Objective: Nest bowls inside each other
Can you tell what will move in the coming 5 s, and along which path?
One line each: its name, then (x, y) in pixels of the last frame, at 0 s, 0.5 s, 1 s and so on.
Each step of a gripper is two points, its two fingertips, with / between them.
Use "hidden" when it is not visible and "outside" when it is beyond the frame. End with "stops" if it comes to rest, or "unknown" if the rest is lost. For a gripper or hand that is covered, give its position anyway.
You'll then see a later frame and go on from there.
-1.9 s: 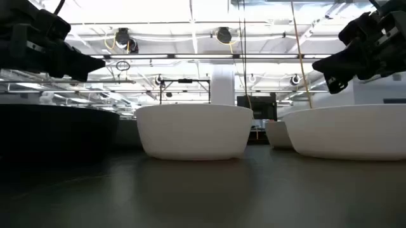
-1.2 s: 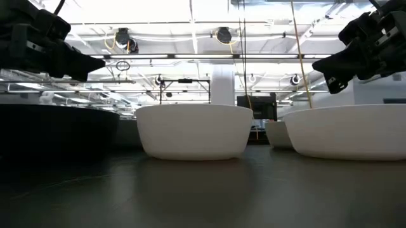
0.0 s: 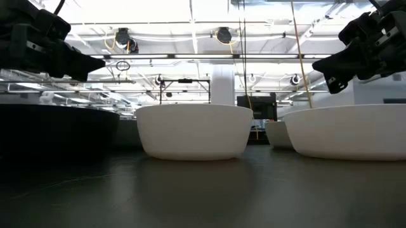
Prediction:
left gripper: (105, 62)/(105, 65) (105, 62)/(105, 65) (105, 62)/(105, 65) (105, 62)/(105, 65) (105, 62)/(105, 65) (105, 62)/(105, 65) (105, 62)/(105, 65) (105, 62)/(105, 65) (103, 42)/(103, 45) (100, 21)/(101, 25) (99, 10)/(102, 15)
right gripper: (312, 65)/(313, 67) (312, 65)/(313, 67) (312, 65)/(313, 67) (312, 65)/(313, 67) (312, 65)/(313, 67) (312, 65)/(313, 67) (312, 65)/(313, 67) (312, 65)/(313, 67) (311, 49)/(311, 52) (310, 34)/(310, 37) (309, 33)/(310, 37)

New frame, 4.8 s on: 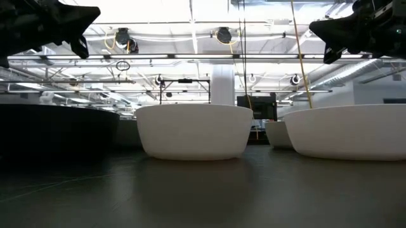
left gripper: (99, 9)/(100, 13) (100, 12)/(104, 20) (100, 15)/(108, 27) (99, 13)/(108, 28) (97, 11)/(109, 28) stops
right gripper: (310, 25)/(309, 28) (308, 45)/(311, 50) (306, 66)/(313, 73) (300, 74)/(308, 79) (295, 83)/(303, 86) (306, 104)/(317, 106) (312, 118)/(327, 119) (311, 123)/(327, 124) (310, 128)/(327, 129) (311, 130)/(323, 131) (314, 129)/(319, 130)

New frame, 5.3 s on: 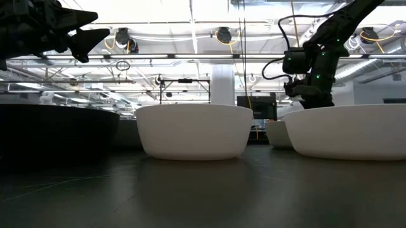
beige bowl: (298, 135) (282, 87) (296, 38) (313, 29) (299, 25) (269, 40) (241, 65) (220, 89) (222, 108) (240, 118) (248, 121)
left gripper: (98, 15)/(110, 31) (98, 15)/(110, 31) (96, 10)/(109, 27) (97, 11)/(110, 28) (98, 13)/(110, 29) (98, 16)/(110, 31) (99, 19)/(110, 35) (99, 23)/(110, 38) (99, 25)/(111, 39) stops
right gripper: (314, 129)/(318, 129) (300, 90)/(303, 92) (306, 41)/(309, 43) (323, 31)/(325, 34) (309, 29)/(311, 32) (281, 45)/(282, 47) (255, 69)/(258, 71) (235, 91)/(238, 92) (234, 107)/(237, 108) (244, 115)/(247, 116) (250, 118)/(253, 119)

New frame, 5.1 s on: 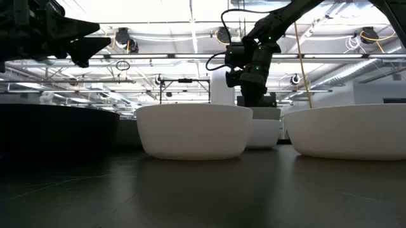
beige bowl: (249, 122) (249, 126) (249, 130) stops
left gripper: (100, 27)/(111, 40) (100, 29)/(112, 42) (100, 28)/(112, 41) (100, 25)/(111, 39) (100, 25)/(111, 39) (100, 25)/(111, 39) (100, 25)/(111, 39) (100, 27)/(112, 40) (102, 29)/(112, 42) (107, 33)/(112, 44) (116, 50)/(111, 58)
right gripper: (251, 118)/(254, 119) (247, 118)/(256, 119) (242, 112)/(251, 114) (231, 88)/(236, 93) (231, 50)/(235, 52) (248, 41)/(252, 44) (282, 41)/(284, 43) (300, 53)/(302, 55) (305, 69)/(306, 71) stops

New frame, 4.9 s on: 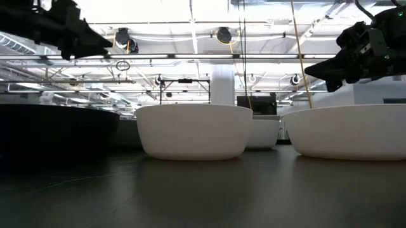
gray bowl: (140, 134) (140, 134) (140, 134) (140, 134) (140, 134) (140, 134) (140, 134) (143, 133) (146, 94) (141, 47) (121, 18)
left gripper: (113, 44)/(109, 53) (127, 73)/(121, 79) (134, 98)/(127, 101) (134, 101)/(128, 106) (121, 116)/(113, 119) (118, 129)/(104, 131) (113, 130)/(110, 131) (121, 127)/(118, 128) (129, 94)/(126, 95) (127, 52)/(125, 53) (109, 22)/(107, 24)

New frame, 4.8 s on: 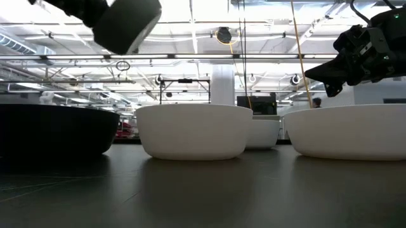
beige bowl: (249, 130) (249, 130) (249, 130) (249, 130) (249, 130) (249, 130) (243, 129) (238, 129) (229, 128) (223, 127) (225, 127)
gray bowl: (127, 22) (112, 12) (132, 10) (181, 21) (214, 37) (235, 54) (233, 74) (231, 93) (226, 111) (222, 114) (224, 114)
small white bowl: (249, 134) (249, 134) (249, 134) (249, 134) (249, 134) (249, 134) (243, 134) (238, 134) (229, 134) (223, 134) (225, 134)
left gripper: (114, 25)/(112, 27) (101, 16)/(100, 19) (121, 16)/(120, 18) (170, 31)/(169, 33) (202, 49)/(199, 51) (218, 65)/(216, 67) (215, 81)/(212, 83) (212, 98)/(209, 100) (205, 112)/(202, 113) stops
right gripper: (304, 72)/(305, 75) (304, 72)/(305, 75) (304, 72)/(305, 75) (304, 72)/(305, 75) (304, 72)/(305, 75) (304, 72)/(305, 75) (304, 74)/(305, 76) (304, 76)/(305, 78) (304, 77)/(304, 79) (304, 79)/(304, 82) (304, 80)/(304, 83)

